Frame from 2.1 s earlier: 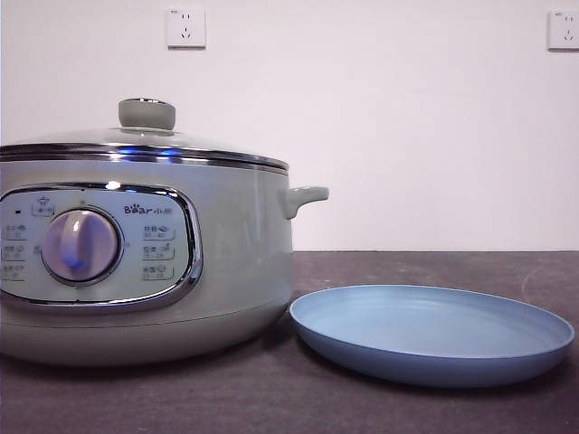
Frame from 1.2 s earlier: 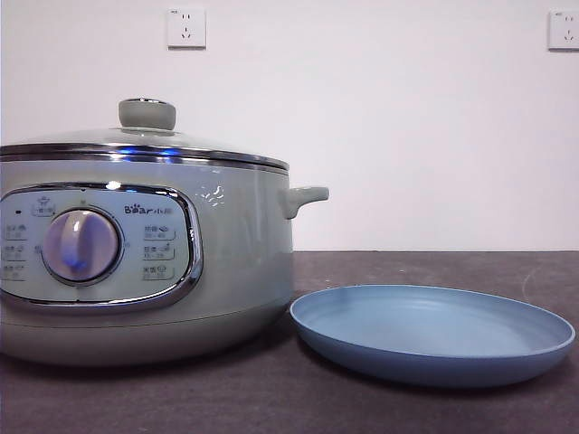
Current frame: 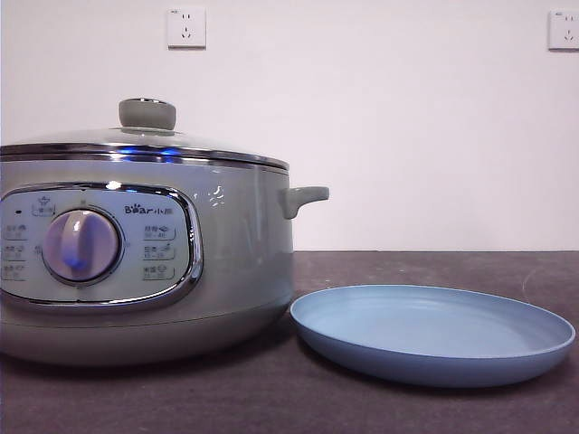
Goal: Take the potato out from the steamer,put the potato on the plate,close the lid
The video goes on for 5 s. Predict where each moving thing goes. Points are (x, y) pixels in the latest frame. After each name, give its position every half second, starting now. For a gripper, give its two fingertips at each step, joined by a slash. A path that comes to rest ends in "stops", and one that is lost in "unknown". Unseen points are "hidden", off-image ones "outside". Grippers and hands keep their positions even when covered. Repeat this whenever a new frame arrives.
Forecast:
left gripper: outside outside (111, 56)/(171, 21) (118, 124)/(179, 107) (123, 118)/(170, 116) (124, 118)/(171, 116) outside outside outside outside outside
right gripper: outside outside outside outside outside outside outside outside outside (135, 150)/(201, 160) (118, 184)/(179, 190)

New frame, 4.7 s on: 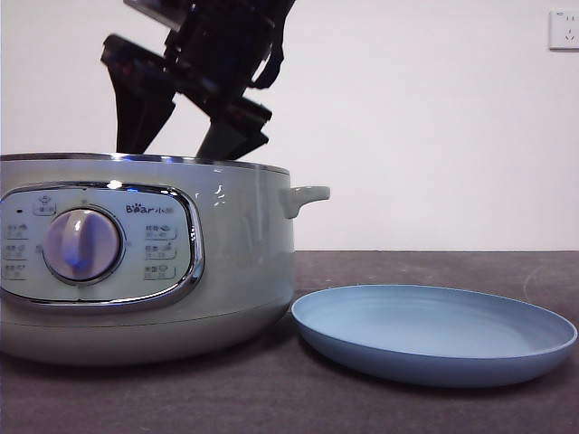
brown potato: hidden hidden hidden hidden hidden (479, 85) (443, 220) (435, 278) (435, 308) (438, 307) (432, 308)
right gripper: (120, 175)/(187, 183) (116, 192)/(171, 196) outside outside outside (448, 75)/(500, 72) (409, 211)/(459, 207) (400, 270)/(449, 264) (396, 305)/(449, 297) (393, 304)/(455, 296) (401, 221)/(452, 224)

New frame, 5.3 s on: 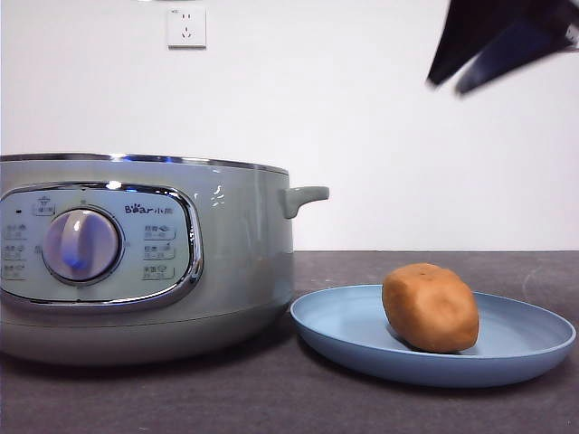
glass lid with grey knob: hidden (150, 58) (147, 128) (144, 143) stops
left gripper: outside outside (135, 95)/(181, 95) (125, 118)/(171, 116) (121, 115)/(172, 111) (121, 92)/(185, 83) outside outside outside outside outside

